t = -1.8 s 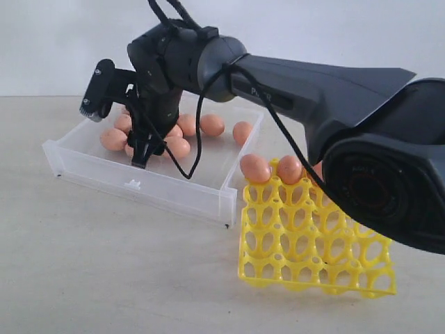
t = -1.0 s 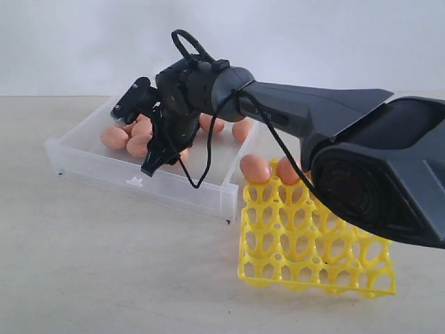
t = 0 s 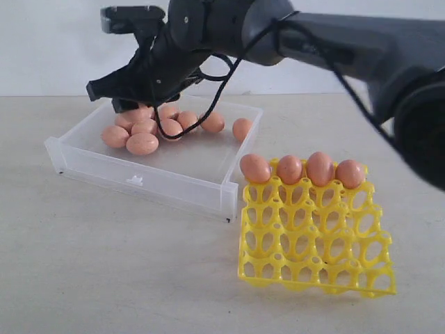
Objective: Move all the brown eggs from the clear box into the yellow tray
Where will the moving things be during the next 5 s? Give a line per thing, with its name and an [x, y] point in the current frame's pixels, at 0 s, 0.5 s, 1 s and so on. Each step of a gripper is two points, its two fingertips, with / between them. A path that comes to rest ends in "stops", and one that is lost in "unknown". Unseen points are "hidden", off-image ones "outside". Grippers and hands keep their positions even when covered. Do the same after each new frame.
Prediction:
brown egg: [138, 112] [184, 131] [231, 151] [264, 177] [255, 153] [252, 166] [252, 167] [252, 168] [256, 188] stops
robot's right gripper: [115, 104]/[144, 99] [243, 59]/[276, 68] [259, 75]/[279, 74] [252, 178]/[263, 161] [248, 162]/[262, 143] [244, 176]/[257, 157] [244, 177]/[257, 158] [244, 178]/[257, 159] [243, 181]/[259, 156] [242, 179]/[260, 153] [216, 55]/[235, 45]

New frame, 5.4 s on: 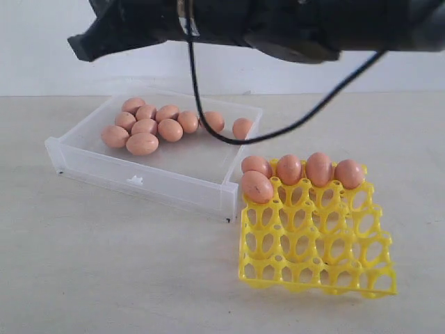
clear plastic box: [160, 147] [160, 147] [152, 160] stops
brown egg: [242, 129] [242, 129] [235, 148] [229, 150] [228, 147] [228, 143] [227, 142] [228, 142] [229, 145] [194, 137] [168, 131]
brown egg: [170, 129] [170, 129] hidden [161, 145] stops
brown egg: [142, 144] [142, 144] hidden [131, 154] stops
brown egg: [211, 122] [211, 122] [208, 137] [207, 136] [206, 136] [204, 136] hidden hidden [203, 136] stops
brown egg: [187, 122] [187, 122] [185, 135] hidden [184, 131] stops
brown egg: [168, 113] hidden hidden hidden [165, 124] [165, 124] [165, 124] [165, 124] [165, 124] hidden hidden
robot's right gripper: [98, 4]/[98, 3] [157, 149]/[157, 149] [149, 182]/[149, 182] [191, 147]/[191, 147] [198, 142]/[226, 133] [207, 140]/[225, 121] [205, 151]/[221, 131] [201, 160]/[219, 127] [214, 167]/[228, 133] [203, 159]/[222, 143] [125, 132]/[156, 125]

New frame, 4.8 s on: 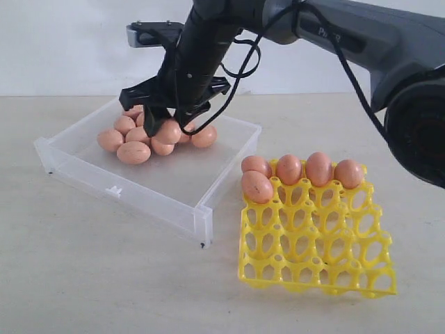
brown egg: [168, 131] hidden [362, 79] [336, 107] [310, 136] [284, 164] [284, 171] [290, 190] stops
robot's right gripper: [148, 132]/[176, 126] [115, 114]/[151, 103] [351, 56]/[379, 74] [286, 189]/[304, 169] [277, 176]/[296, 161] [272, 173]/[290, 160] [271, 176]/[290, 162] [269, 176]/[290, 162] [257, 99]/[279, 96] [150, 38]/[151, 38] [165, 158]/[165, 158]

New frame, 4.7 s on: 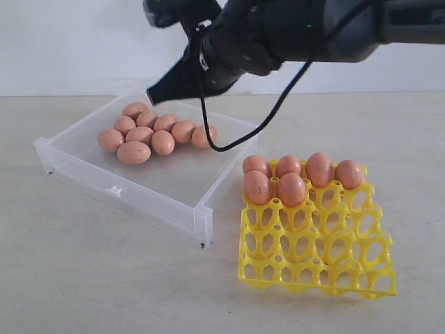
brown egg: [163, 143] hidden hidden [164, 143] [172, 141] [177, 138] [177, 138] [176, 138] hidden hidden hidden
brown egg: [204, 136] [204, 136] [204, 136] [205, 136] [212, 139] [222, 143] [226, 144] [222, 143] [217, 141] stops
brown egg: [184, 131] [184, 131] [184, 131] [185, 131] [192, 131] [198, 131] [199, 131] [199, 131] [198, 132] hidden hidden
brown egg: [140, 136] hidden hidden [139, 136] [134, 136] [131, 135] stops
robot's right gripper: [195, 83]/[195, 83] [139, 122]/[139, 122] [149, 164]/[149, 164] [96, 91]/[129, 90] [128, 130]/[155, 125] [133, 108]/[160, 100] [168, 150]/[187, 132] [161, 148]/[180, 130] [155, 158]/[172, 146] [165, 163]/[166, 163] [147, 180]/[174, 162]

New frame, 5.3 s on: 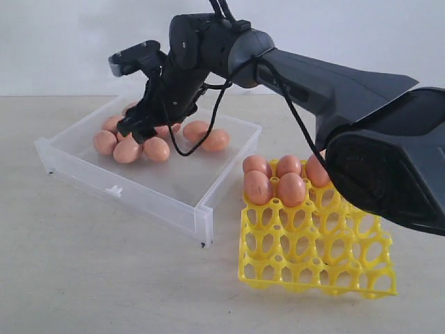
brown egg: [156, 149] [170, 142] [173, 154] [181, 157] [170, 154] [100, 103] hidden hidden [167, 70] [277, 133] [344, 148]
brown egg: [128, 150] [129, 150] [128, 151] [139, 153] [149, 151] [164, 147] [166, 151] [165, 156] [172, 155] [183, 159] [197, 157]
robot's right gripper: [137, 140]/[167, 123] [137, 138]/[168, 125] [154, 154]/[181, 138] [167, 169]/[193, 152] [160, 166]/[186, 155] [99, 102]/[134, 84] outside/[43, 50] outside [134, 63]/[156, 68] [270, 176]/[297, 151] [328, 147]/[347, 139]

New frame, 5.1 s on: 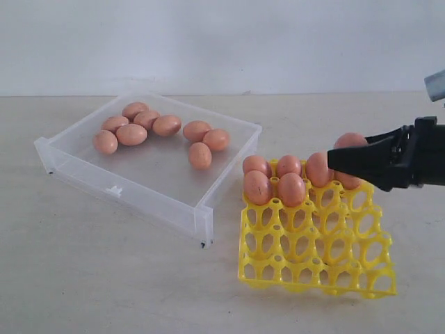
brown egg: [351, 148] [330, 182] [327, 172] [325, 182] [323, 190] stops
brown egg: [200, 156] [204, 154] [204, 154] [204, 154] [204, 154] [204, 154] [204, 154] [204, 154] [204, 155] [199, 143] [178, 81]
robot's right gripper: [329, 155]/[346, 145] [311, 200]/[327, 176] [309, 185]/[327, 164] [307, 170]/[331, 148] [318, 84]/[319, 83] [232, 58]/[232, 58] [174, 129]/[177, 126] [186, 164]/[202, 135] [190, 164]/[202, 135] [194, 169]/[204, 148] [156, 72]/[182, 58]

